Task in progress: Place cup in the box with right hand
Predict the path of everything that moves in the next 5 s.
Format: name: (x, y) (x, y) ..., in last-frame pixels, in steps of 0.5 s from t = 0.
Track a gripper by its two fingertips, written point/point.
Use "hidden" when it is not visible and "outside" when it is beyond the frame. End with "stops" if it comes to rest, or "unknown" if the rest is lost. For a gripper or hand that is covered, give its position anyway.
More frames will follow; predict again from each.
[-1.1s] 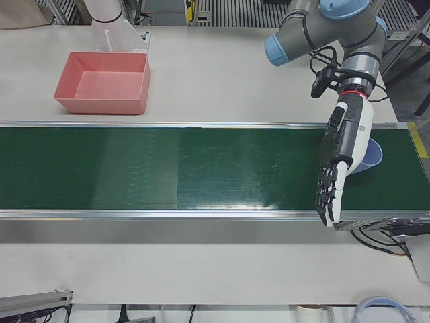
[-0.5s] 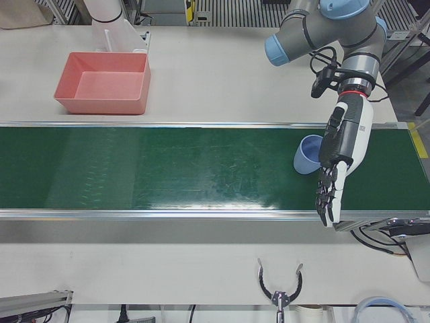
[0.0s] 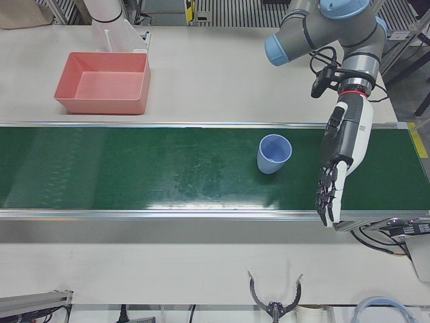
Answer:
blue plastic cup: (273, 153) (231, 153) (191, 153) (153, 153) (114, 153) (76, 152) (37, 152) (9, 156) hidden hidden hidden

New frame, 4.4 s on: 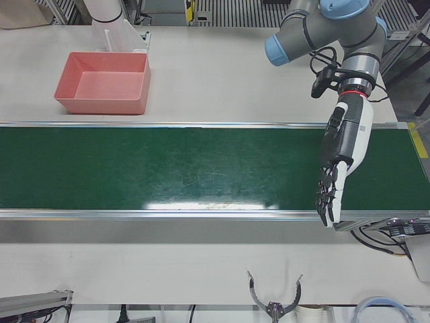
blue plastic cup: hidden hidden hidden hidden hidden hidden hidden (93, 84) (91, 82) (89, 79) (87, 75)
two-pronged gripper: (249, 272)/(302, 275) (249, 272)/(302, 275) (249, 272)/(302, 275) (249, 272)/(302, 275) (249, 272)/(302, 275) (249, 272)/(302, 275) (249, 272)/(302, 275) (249, 272)/(302, 275) (250, 270)/(301, 274) (251, 267)/(301, 273) (253, 264)/(300, 271)

